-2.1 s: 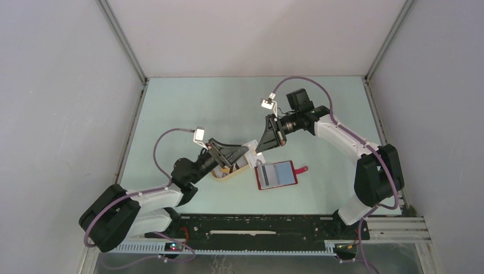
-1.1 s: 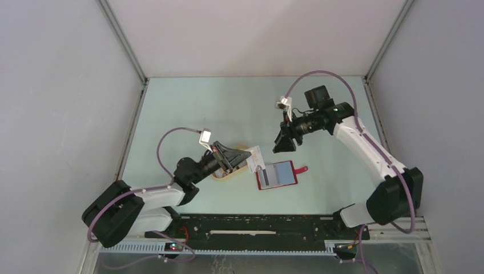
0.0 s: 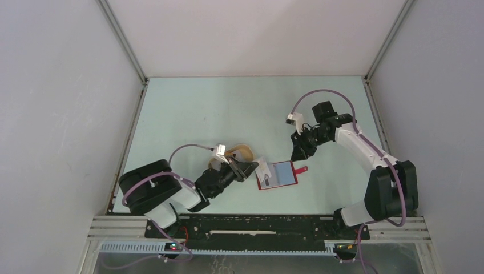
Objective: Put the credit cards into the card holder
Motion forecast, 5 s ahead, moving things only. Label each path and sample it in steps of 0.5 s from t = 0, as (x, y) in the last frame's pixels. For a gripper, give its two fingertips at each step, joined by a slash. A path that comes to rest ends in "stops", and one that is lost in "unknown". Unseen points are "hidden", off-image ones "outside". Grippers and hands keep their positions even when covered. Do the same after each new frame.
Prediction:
white credit card: (262, 169) (265, 169) (269, 170) (271, 170) (271, 171) stops
robot's left gripper: (258, 163)/(258, 163) (260, 162)/(260, 162) (264, 162)/(264, 162) (267, 164)/(267, 164) (267, 164)/(267, 164) (267, 166)/(267, 166) stops

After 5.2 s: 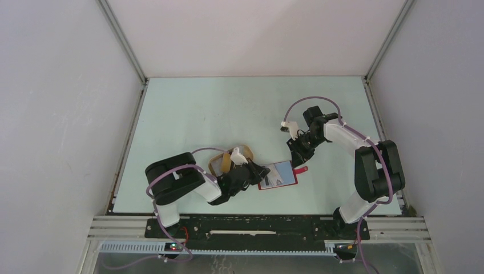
white credit card: (274, 175) (275, 175) (276, 176) (276, 176) (276, 176) (276, 176) (276, 176) (278, 175) (281, 175) stops
robot's left gripper: (269, 169)/(269, 169) (272, 169)/(272, 169) (272, 170)/(272, 170) (273, 169)/(273, 169) (273, 169)/(273, 169) (274, 169)/(274, 169) (273, 169)/(273, 169) (275, 168)/(275, 168) (278, 168)/(278, 168) stops
robot's right gripper: (292, 167)/(294, 165) (292, 167)/(294, 165) (292, 167)/(294, 165) (292, 167)/(294, 166) (291, 168)/(293, 166) (286, 166)/(286, 166) (287, 167)/(287, 167) (287, 167)/(287, 167) (286, 166)/(286, 166) stops

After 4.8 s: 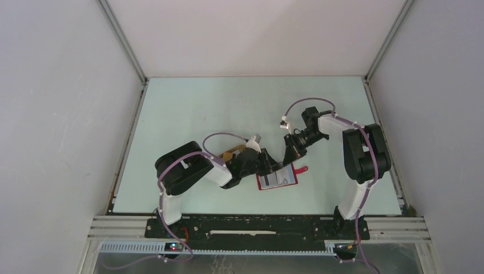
robot's left gripper: (279, 167)/(281, 166) (278, 168)/(281, 167) (278, 167)/(281, 167) (278, 167)/(281, 167) (279, 167)/(282, 166) (279, 167)/(282, 166) (279, 167)/(282, 166) (270, 164)/(275, 165) (237, 143)/(255, 151) (243, 154)/(258, 161) (257, 174)/(267, 181)
robot's right gripper: (284, 165)/(284, 165) (285, 158)/(285, 158) (284, 175)/(284, 174) (276, 181)/(276, 181) (273, 176)/(273, 176) (276, 176)/(276, 176) (282, 176)/(282, 176) (289, 160)/(291, 143) (289, 161)/(295, 150) (289, 164)/(295, 164) (288, 169)/(293, 170)

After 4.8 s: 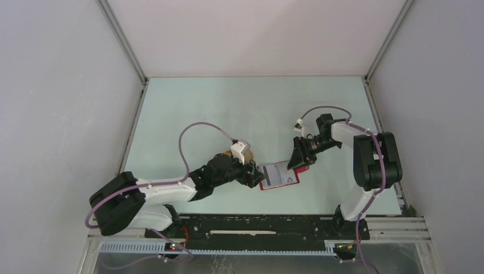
robot's left gripper: (254, 168)/(265, 176) (264, 173)/(273, 179) (264, 175)/(272, 181) (259, 177)/(267, 181) (259, 178)/(266, 181) (261, 173)/(268, 176) (269, 170)/(275, 173) (276, 173)/(280, 175) (278, 177)/(280, 178) stops

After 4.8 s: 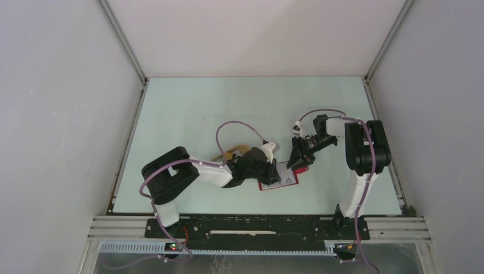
white credit card: (284, 173) (284, 173) (283, 173) (281, 173) (274, 174) (269, 176) stops
robot's left gripper: (279, 179)/(280, 179) (279, 179)/(280, 179) (279, 178)/(280, 179) (274, 176)/(279, 178) (259, 175)/(265, 178) (237, 165)/(251, 170) (220, 156)/(236, 160) (219, 156)/(232, 158) (220, 160)/(230, 162) stops
robot's right gripper: (288, 166)/(293, 169) (286, 168)/(291, 170) (284, 167)/(287, 170) (282, 165)/(285, 168) (273, 170)/(276, 172) (269, 167)/(271, 166) (273, 153)/(274, 149) (262, 154)/(263, 151) (258, 158)/(260, 156) (241, 155)/(244, 153) (233, 157)/(238, 156)

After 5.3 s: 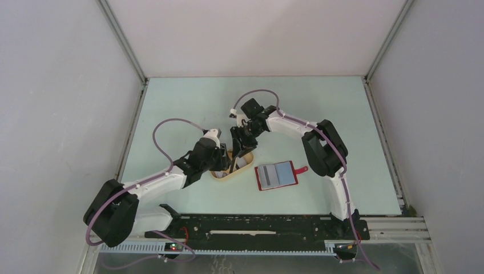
orange card with black stripe: (232, 162) (232, 161) (232, 161) (231, 160) (231, 160) (231, 160) (231, 160) (231, 160) (230, 159) (231, 154) (237, 145)
robot's left gripper: (222, 161)/(230, 161) (222, 163)/(230, 163) (220, 164)/(229, 164) (220, 163)/(229, 163) (219, 162)/(226, 162) (221, 162)/(226, 162) (222, 163)/(227, 162) (224, 164)/(229, 163) (228, 162)/(228, 162) (226, 157)/(226, 157) (237, 146)/(237, 146)
robot's right gripper: (233, 158)/(239, 157) (233, 159)/(239, 158) (234, 159)/(239, 159) (234, 159)/(239, 159) (234, 159)/(239, 159) (234, 159)/(239, 159) (234, 159)/(239, 159) (234, 159)/(239, 159) (234, 159)/(240, 158) (248, 145)/(251, 141) (285, 137)/(290, 120)

